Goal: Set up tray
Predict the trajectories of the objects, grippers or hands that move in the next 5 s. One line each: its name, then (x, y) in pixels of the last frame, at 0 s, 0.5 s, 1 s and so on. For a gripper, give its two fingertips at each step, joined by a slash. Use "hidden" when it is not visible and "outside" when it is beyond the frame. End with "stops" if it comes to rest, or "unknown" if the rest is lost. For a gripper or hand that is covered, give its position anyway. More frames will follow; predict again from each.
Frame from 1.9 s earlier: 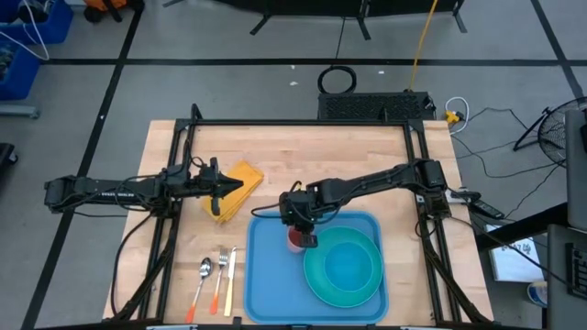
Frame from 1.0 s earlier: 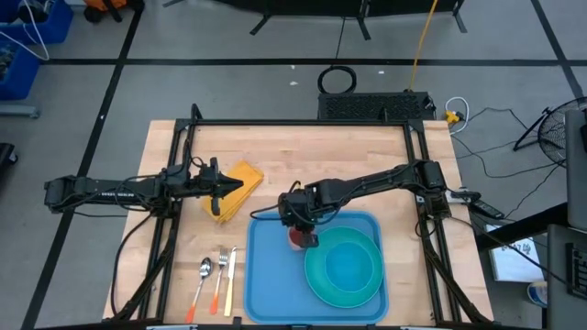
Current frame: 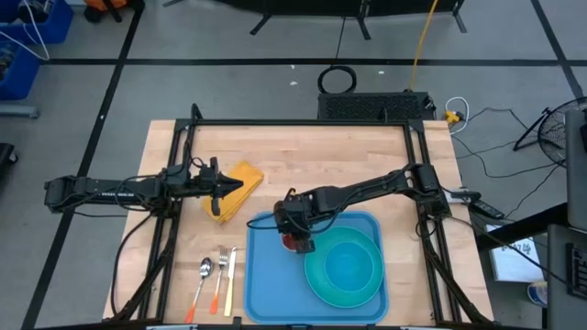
robot's left gripper: (243, 183)/(244, 184) (243, 183)/(244, 184) (243, 183)/(244, 185) (243, 183)/(244, 185) (243, 183)/(244, 185) (239, 172)/(240, 173) (243, 161)/(245, 165) (235, 146)/(247, 161) (233, 156)/(243, 169) (236, 160)/(244, 174) (242, 165)/(248, 176)
robot's right gripper: (291, 235)/(290, 229) (287, 234)/(284, 226) (315, 220)/(315, 220) (361, 227)/(361, 227) (368, 206)/(368, 206) (358, 198)/(358, 198) (357, 188)/(357, 188) (357, 194)/(357, 194) stops

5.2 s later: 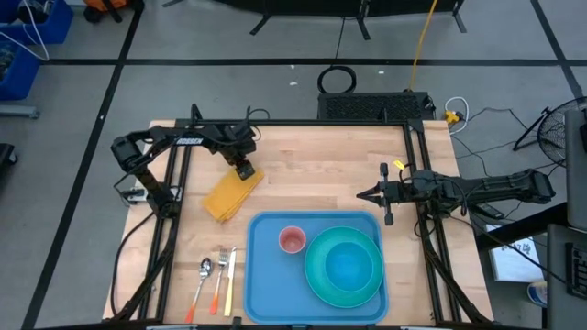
yellow napkin: (232, 192) (231, 195) (253, 170) (262, 211) (276, 273) (274, 282) (269, 273) (266, 266) (266, 263) stops
robot's left gripper: (243, 168)/(247, 174) (247, 171)/(247, 172) (252, 153)/(253, 153) (257, 194)/(258, 195) (271, 264)/(272, 264) (270, 271)/(270, 271) (258, 250)/(258, 251) (263, 238)/(263, 238) (263, 235)/(264, 237) (255, 227)/(262, 237) (265, 268)/(268, 284)

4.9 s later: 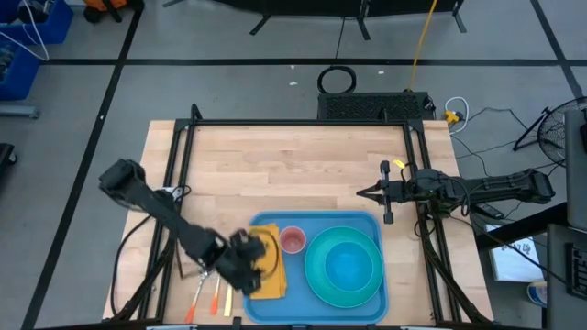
robot's left gripper: (262, 256)/(266, 271) (268, 283)/(267, 299) (262, 284)/(261, 299) (264, 285)/(262, 296) (265, 296)/(265, 296) (265, 300)/(264, 301) (267, 297)/(264, 306) (254, 270)/(254, 273) (247, 263)/(247, 263) (226, 275)/(226, 275) (205, 283)/(210, 285)

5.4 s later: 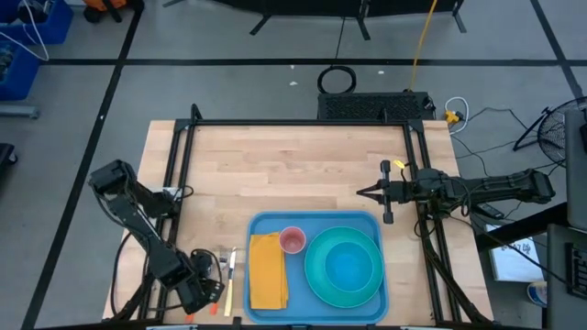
orange-handled spoon: (199, 289) (199, 289) (200, 288) (203, 282) (219, 269) (260, 276) (275, 279) (272, 274) stops
robot's left gripper: (195, 287)/(208, 293) (190, 282)/(202, 293) (198, 287)/(199, 288) (203, 283)/(203, 283) (219, 270)/(219, 271) (269, 271)/(269, 271) (279, 278)/(279, 278) (272, 272)/(273, 272) (271, 271)/(275, 272) (268, 276)/(272, 278) (214, 265)/(219, 268)

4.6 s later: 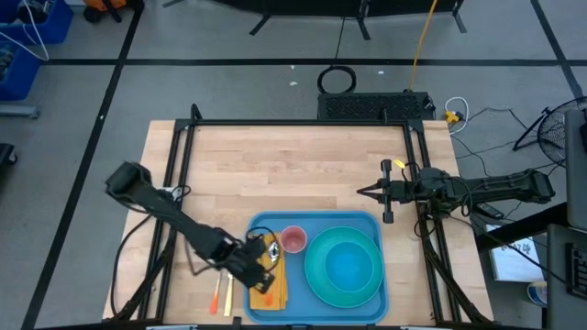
orange-handled fork: (218, 281) (218, 281) (218, 281) (217, 280) (213, 276) (215, 273) (238, 275) (260, 277) stops
robot's left gripper: (262, 276)/(265, 279) (213, 266)/(218, 269) (209, 265)/(224, 273) (212, 269)/(224, 275) (218, 271)/(220, 272) (213, 260)/(214, 261) (244, 260)/(244, 260) (269, 267)/(270, 267) (265, 268)/(266, 268) (261, 264)/(262, 264) (260, 262)/(265, 263)

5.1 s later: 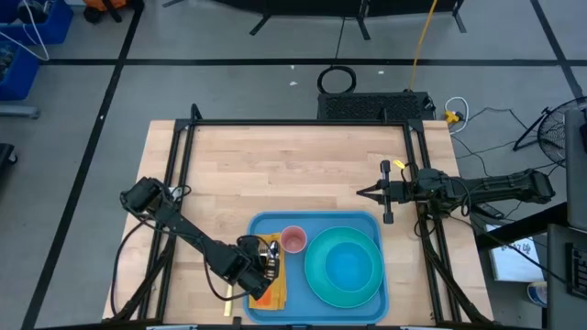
cream-handled knife: (230, 281) (230, 281) (230, 281) (232, 278) (236, 273) (239, 268) (251, 265) (255, 271) stops
robot's left gripper: (260, 262)/(264, 263) (238, 271)/(243, 273) (225, 292)/(233, 295) (220, 289)/(236, 295) (228, 294)/(231, 295) (232, 276)/(235, 277) (251, 275)/(254, 275) (253, 283)/(257, 284) (252, 285)/(255, 285) (249, 285)/(258, 286) (238, 280)/(248, 281)

